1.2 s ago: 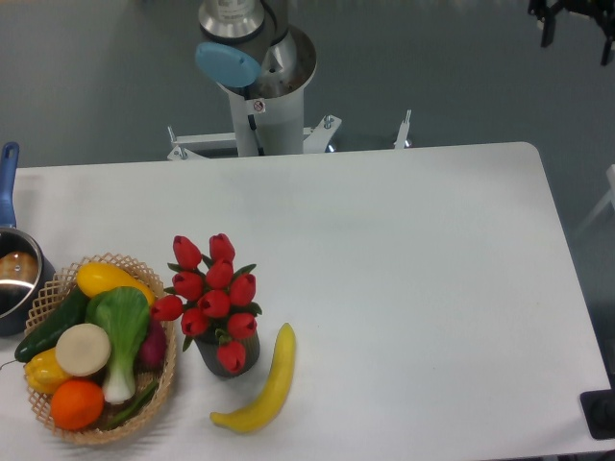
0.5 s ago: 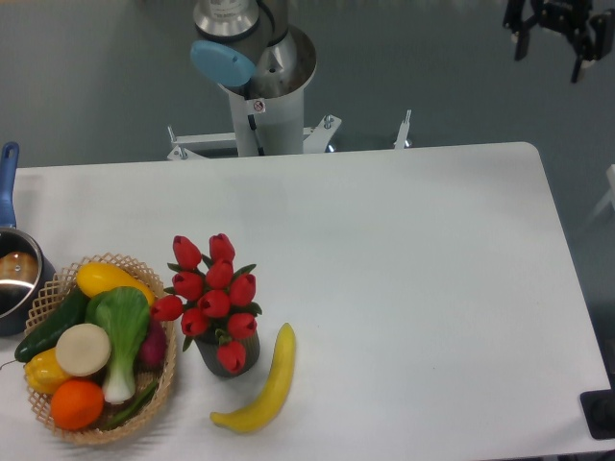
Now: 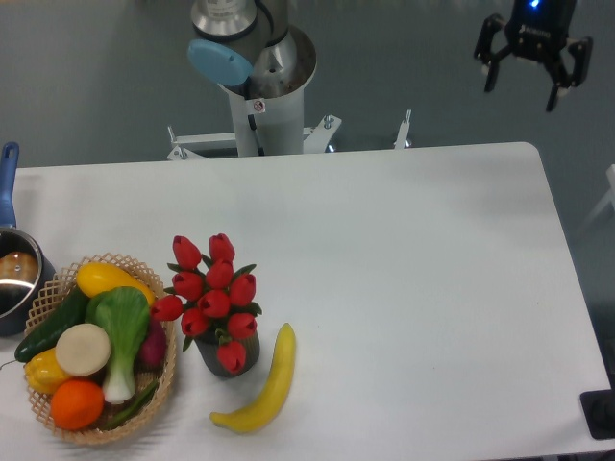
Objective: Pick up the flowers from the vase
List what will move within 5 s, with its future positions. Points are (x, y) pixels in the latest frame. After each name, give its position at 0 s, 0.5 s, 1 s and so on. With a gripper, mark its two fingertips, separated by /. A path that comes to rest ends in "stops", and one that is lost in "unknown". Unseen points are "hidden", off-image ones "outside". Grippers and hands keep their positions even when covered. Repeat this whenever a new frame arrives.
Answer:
gripper: (548, 105)/(491, 88) (516, 137)/(455, 122) (412, 208)/(361, 181) (347, 245)/(303, 209) (289, 275)/(252, 232) (288, 291)/(248, 245) (273, 311)/(235, 264) (260, 320)/(225, 272) (241, 324)/(209, 274) (235, 330)/(204, 280) (231, 336)/(201, 285)

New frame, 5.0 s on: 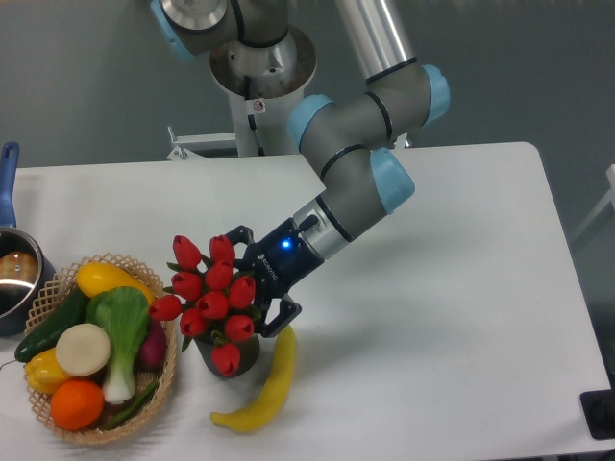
red tulip bouquet: (210, 303) (210, 303) (205, 302) (201, 303) (197, 296) (196, 280) (197, 258) (208, 229) (231, 197) (288, 163) (486, 122)
gripper: (231, 336)/(201, 285) (231, 338)/(200, 286) (222, 334)/(201, 297) (215, 328)/(201, 304) (209, 323)/(198, 302) (209, 312)/(195, 290) (199, 289)/(184, 267) (220, 273)/(202, 251) (237, 244)/(215, 221) (285, 215)/(260, 193) (490, 162)/(457, 153)

